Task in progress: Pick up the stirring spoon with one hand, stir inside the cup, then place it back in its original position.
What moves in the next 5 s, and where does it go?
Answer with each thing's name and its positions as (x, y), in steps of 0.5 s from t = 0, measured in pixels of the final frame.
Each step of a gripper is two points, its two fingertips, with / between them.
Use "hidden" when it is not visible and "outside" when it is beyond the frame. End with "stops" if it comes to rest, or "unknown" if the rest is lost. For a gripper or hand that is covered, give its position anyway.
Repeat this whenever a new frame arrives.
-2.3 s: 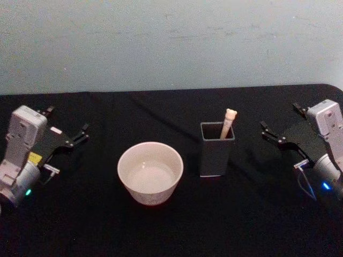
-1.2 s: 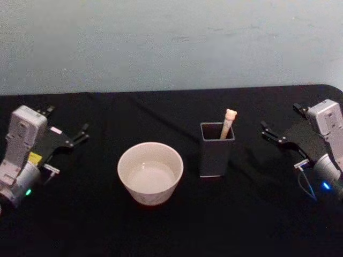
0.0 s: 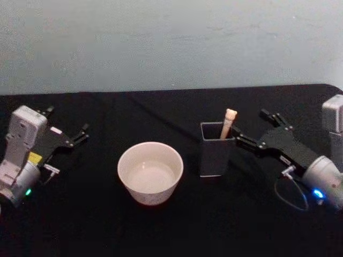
metal spoon with cream bear handle: (222, 138) (222, 138) (222, 138) (222, 138) (222, 138) (223, 138) (224, 136) (226, 129) (227, 122) (229, 111) (225, 86)
robot's right gripper: (236, 130)/(263, 114) (221, 123)/(248, 108) (221, 120)/(247, 107) (220, 122)/(246, 108) (221, 121)/(245, 108) (226, 118)/(240, 110) (231, 116)/(237, 113) (231, 116)/(237, 113) (235, 109)/(240, 106) (242, 86)/(248, 83) (242, 57)/(248, 54)

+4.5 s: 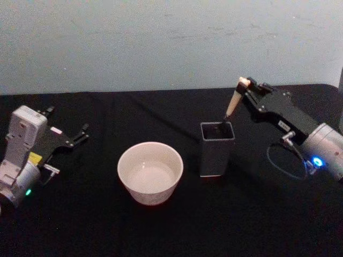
metal spoon with cream bear handle: (229, 111) (225, 86) (195, 102) (173, 123) (160, 146) (157, 152) (160, 148) (163, 145) (159, 154) (148, 165) (147, 158)
robot's right gripper: (242, 86)/(248, 83) (242, 57)/(248, 54) (207, 68)/(213, 64) (179, 95)/(184, 89) (163, 120)/(168, 115) (142, 138)/(146, 132) (137, 130)/(141, 124) (157, 117)/(162, 112) (165, 127)/(170, 122) (148, 142)/(153, 136) (143, 131)/(148, 126)

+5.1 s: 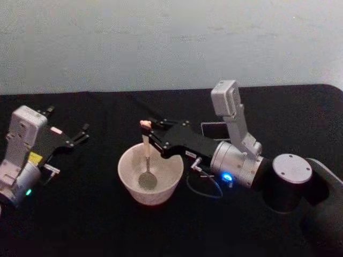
metal spoon with cream bear handle: (147, 156) (160, 149) (167, 154) (154, 167) (158, 163) (162, 158) (166, 154) (152, 162) (147, 155) (158, 149) (167, 146)
robot's right gripper: (145, 128)/(150, 123) (161, 122)/(166, 117) (169, 127)/(174, 122) (157, 143)/(161, 137) (146, 131)/(151, 126) (160, 120)/(165, 115) (168, 127)/(173, 122) (154, 136)/(159, 131) (146, 128)/(151, 123) (159, 118)/(164, 114) (170, 120)/(175, 115)

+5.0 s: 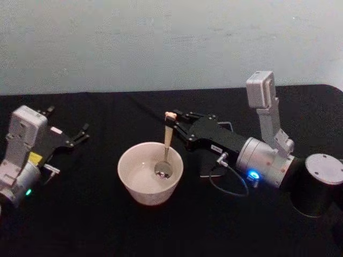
metal spoon with cream bear handle: (167, 146) (169, 141) (175, 129) (189, 109) (206, 93) (223, 93) (228, 103) (226, 114) (224, 123) (223, 130) (223, 134)
robot's right gripper: (170, 120)/(175, 115) (172, 116)/(178, 112) (181, 102)/(187, 99) (198, 79)/(204, 77) (220, 63)/(227, 61) (241, 62)/(248, 60) (244, 75)/(251, 73) (239, 87)/(245, 85) (233, 99)/(239, 97) (231, 107)/(237, 105) (230, 111)/(236, 109)

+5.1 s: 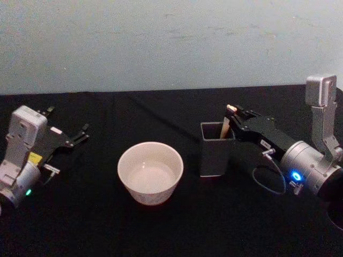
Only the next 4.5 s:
robot's right gripper: (230, 112)/(236, 110) (228, 116)/(234, 114) (228, 116)/(234, 114) (227, 116)/(235, 113) (220, 117)/(240, 111) (217, 119)/(244, 110) (231, 82)/(264, 74) (259, 92)/(295, 87) (256, 124)/(289, 121) (257, 123)/(289, 119)

